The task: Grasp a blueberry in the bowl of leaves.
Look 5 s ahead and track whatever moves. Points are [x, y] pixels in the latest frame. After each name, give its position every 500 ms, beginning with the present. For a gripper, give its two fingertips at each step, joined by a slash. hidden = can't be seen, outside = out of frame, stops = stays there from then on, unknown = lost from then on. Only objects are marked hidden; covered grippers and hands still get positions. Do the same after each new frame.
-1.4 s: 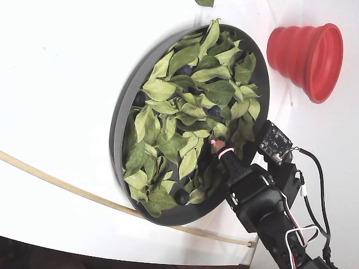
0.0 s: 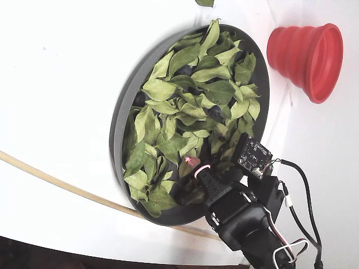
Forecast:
long pale green leaf: [187, 164] [191, 163] [193, 163] [193, 163] [194, 162] [195, 161] stops
gripper: [207, 176]/[200, 166] [203, 176]/[197, 167] [209, 172]/[204, 163] [209, 173]/[204, 162] [212, 172]/[208, 160] [223, 172]/[220, 160] [221, 174]/[217, 163] [212, 176]/[208, 165] [210, 173]/[208, 165] [204, 177]/[202, 173] [195, 180]/[194, 178]

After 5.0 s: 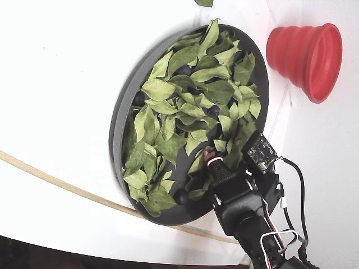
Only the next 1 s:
long pale green leaf: [197, 163] [193, 166] [189, 169]
gripper: [195, 180]/[194, 178] [197, 180]/[197, 179] [207, 173]/[207, 173]

